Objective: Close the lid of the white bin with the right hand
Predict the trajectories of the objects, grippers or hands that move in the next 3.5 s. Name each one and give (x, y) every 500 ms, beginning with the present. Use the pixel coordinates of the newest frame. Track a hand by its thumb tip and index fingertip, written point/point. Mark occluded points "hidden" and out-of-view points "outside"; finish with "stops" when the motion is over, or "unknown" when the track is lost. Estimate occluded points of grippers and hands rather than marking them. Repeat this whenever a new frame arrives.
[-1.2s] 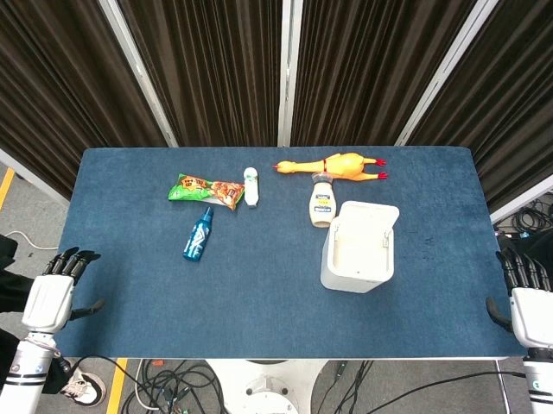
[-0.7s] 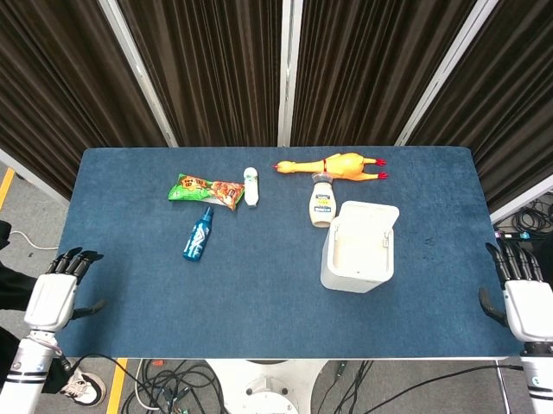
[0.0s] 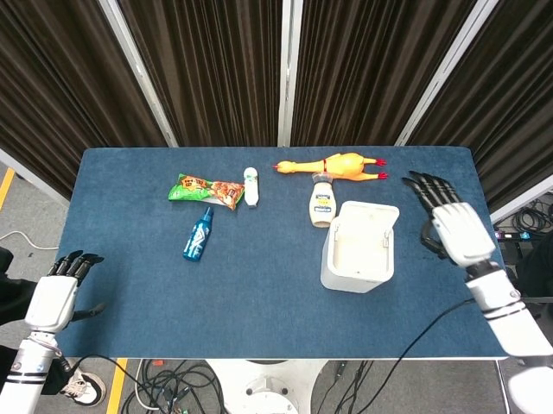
white bin lid: (365, 221) (365, 220) (364, 225) (362, 232) (362, 243) stops
left robot hand: (105, 304)/(104, 259) (107, 306)/(107, 260) (108, 308)/(109, 262) (109, 310)/(110, 263) (111, 310)/(112, 264) stops
right robot hand: (428, 222)/(403, 179) (387, 216)/(355, 186) (379, 240)/(345, 213) (378, 266)/(341, 239) (377, 277)/(339, 252) (378, 276)/(340, 251) (382, 277)/(345, 250) (444, 294)/(420, 253)

